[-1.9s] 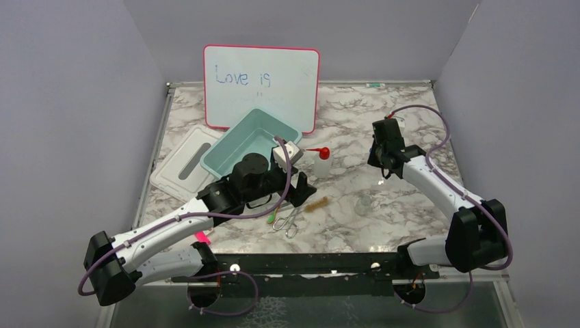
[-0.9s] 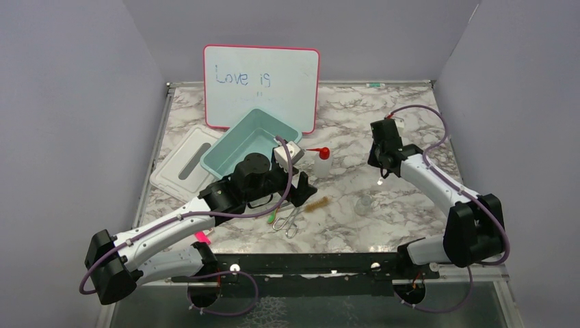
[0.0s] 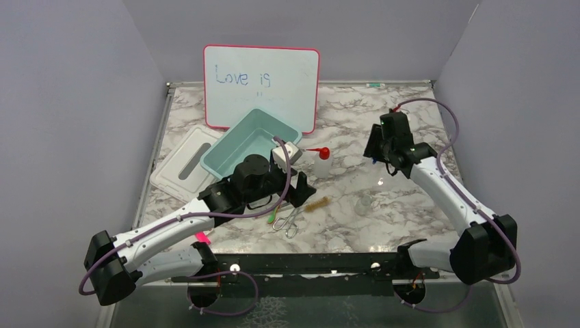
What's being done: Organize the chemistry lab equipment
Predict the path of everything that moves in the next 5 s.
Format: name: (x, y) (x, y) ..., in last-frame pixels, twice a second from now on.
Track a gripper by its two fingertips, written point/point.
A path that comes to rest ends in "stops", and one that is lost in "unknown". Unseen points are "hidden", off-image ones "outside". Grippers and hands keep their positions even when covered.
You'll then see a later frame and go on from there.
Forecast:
robot's left gripper: (299, 174)/(316, 189) (293, 182)/(310, 194) (285, 180)/(303, 189) (274, 177)/(293, 185) (267, 173)/(288, 181) (263, 168)/(285, 176) (225, 132)/(253, 136) (182, 120)/(213, 119) (187, 132)/(217, 132) (199, 143)/(228, 144) (201, 148)/(230, 148)
robot's right gripper: (367, 151)/(381, 154) (346, 177)/(360, 178) (347, 189)/(356, 189) (350, 183)/(375, 185) (355, 203)/(372, 207) (357, 201)/(370, 204) (340, 156)/(353, 158) (265, 132)/(277, 129) (253, 151)/(263, 146) (253, 151)/(262, 145) (245, 144)/(259, 136)

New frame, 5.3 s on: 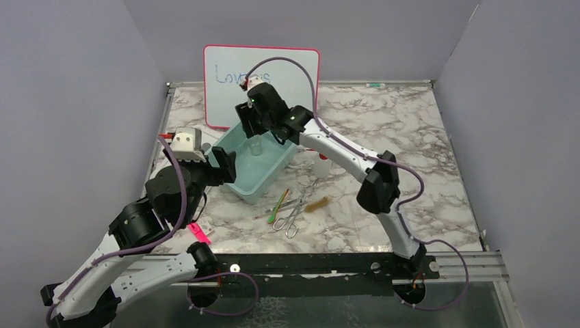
wash bottle with red spout: (322, 163) (322, 163) (322, 163) (322, 163) (322, 163) hidden hidden (237, 151) (240, 154) stops
robot's left gripper: (206, 150)/(234, 152) (233, 157)/(260, 163) (307, 138)/(327, 155) (332, 137)/(340, 156) (325, 157)/(329, 170) (326, 155)/(330, 167) (300, 122)/(311, 135) (232, 143)/(247, 146) (237, 149)/(250, 151) (236, 147)/(251, 148) (228, 141)/(251, 141)
robot's right gripper: (244, 129)/(258, 121) (284, 128)/(299, 125) (360, 135)/(376, 140) (374, 148)/(388, 154) (373, 154)/(387, 160) (374, 154)/(388, 160) (373, 154)/(387, 160) (368, 161)/(382, 166) (363, 163)/(377, 168) stops

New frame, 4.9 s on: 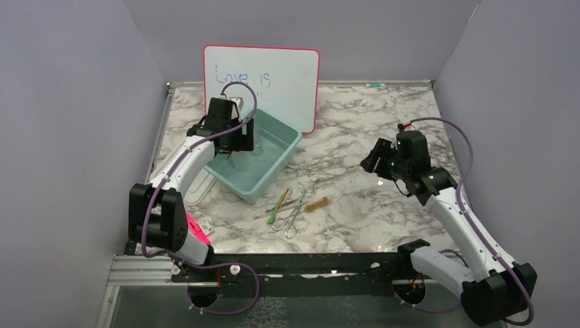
metal crucible tongs: (296, 209) (296, 209) (296, 209) (296, 209) (296, 209) (296, 209) (297, 205) (301, 201) (303, 199) (303, 199) (303, 186)
robot's left gripper: (229, 145)/(252, 145) (227, 133)/(250, 134) (245, 133)/(265, 141) (259, 151)/(278, 163) (264, 164)/(278, 177) (263, 166)/(277, 181) (266, 165)/(279, 180) (285, 177)/(298, 187) (306, 193)/(317, 199) (315, 195)/(316, 195) (312, 187)/(312, 187)
robot's right gripper: (362, 163)/(376, 168) (362, 163)/(375, 167) (341, 172)/(355, 174) (313, 188)/(325, 192) (309, 180)/(318, 186) (310, 181)/(312, 183) (310, 169)/(312, 170) (318, 167)/(320, 168) (322, 164)/(323, 165) (323, 164)/(325, 165) (324, 155)/(335, 162)

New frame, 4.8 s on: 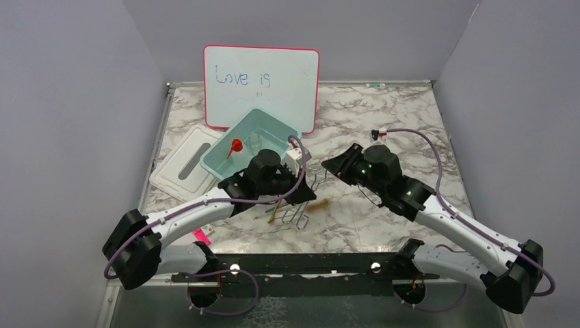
metal crucible tongs: (304, 199) (288, 170) (255, 149) (255, 159) (258, 167) stops
robot's left gripper: (315, 195)/(315, 195) (300, 164)/(300, 164) (262, 142)/(262, 142) (262, 155)/(262, 155) (265, 167)/(265, 167) (264, 164)/(268, 167) (281, 143)/(293, 152) (298, 200)/(302, 204) (301, 211)/(306, 216) (299, 214)/(305, 219) (306, 217)/(306, 217)
robot's right gripper: (323, 162)/(327, 165) (337, 148)/(348, 155) (341, 152)/(352, 159) (342, 156)/(353, 163) (344, 158)/(354, 164) (346, 158)/(357, 165) (345, 162)/(357, 169) (355, 176)/(364, 184) (368, 177)/(375, 184) (372, 177)/(379, 183) (373, 174)/(380, 181)

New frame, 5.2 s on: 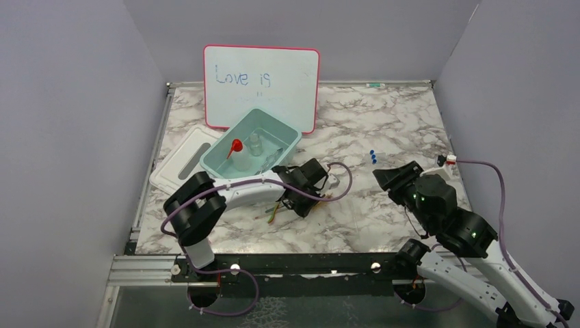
brown test tube brush: (312, 206) (298, 162) (269, 143) (268, 154) (268, 159) hidden hidden hidden hidden hidden hidden
clear plastic pipette: (337, 219) (337, 219) (337, 219) (337, 219) (337, 219) (337, 219) (337, 219) (335, 215) (330, 205) (326, 201) (324, 195)
robot's left gripper: (307, 215)/(307, 215) (299, 157)/(299, 157) (263, 149)/(263, 149) (264, 163)/(264, 163) (265, 153)/(271, 157) (272, 137)/(281, 144) (299, 163)/(308, 172) (304, 174)/(315, 180) (317, 182)/(327, 186) (331, 191)/(335, 193) (333, 192)/(333, 192)
robot's right gripper: (375, 170)/(382, 177) (368, 172)/(376, 178) (347, 176)/(357, 181) (339, 186)/(348, 189) (345, 194)/(358, 198) (350, 207)/(361, 209) (349, 208)/(354, 209) (347, 200)/(349, 200) (339, 181)/(341, 182) (333, 174)/(334, 176) (330, 172)/(336, 177)

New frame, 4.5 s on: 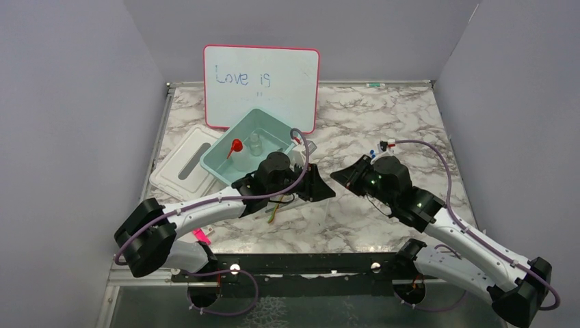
clear plastic pipette: (326, 201) (324, 194) (296, 172) (265, 156) (261, 165) (263, 169) (264, 169) hidden hidden hidden (264, 169)
robot's left gripper: (332, 192)/(335, 193) (333, 191)/(333, 191) (312, 167)/(312, 167) (269, 145)/(269, 145) (264, 165)/(265, 165) (262, 155)/(269, 159) (277, 153)/(286, 161) (285, 192)/(291, 198) (276, 204)/(280, 206) (279, 200)/(283, 203) (278, 209)/(284, 213)
robot's right gripper: (332, 174)/(334, 175) (329, 172)/(336, 177) (344, 167)/(352, 173) (343, 171)/(352, 177) (342, 171)/(352, 177) (342, 172)/(352, 177) (342, 178)/(351, 185) (342, 188)/(351, 195) stops

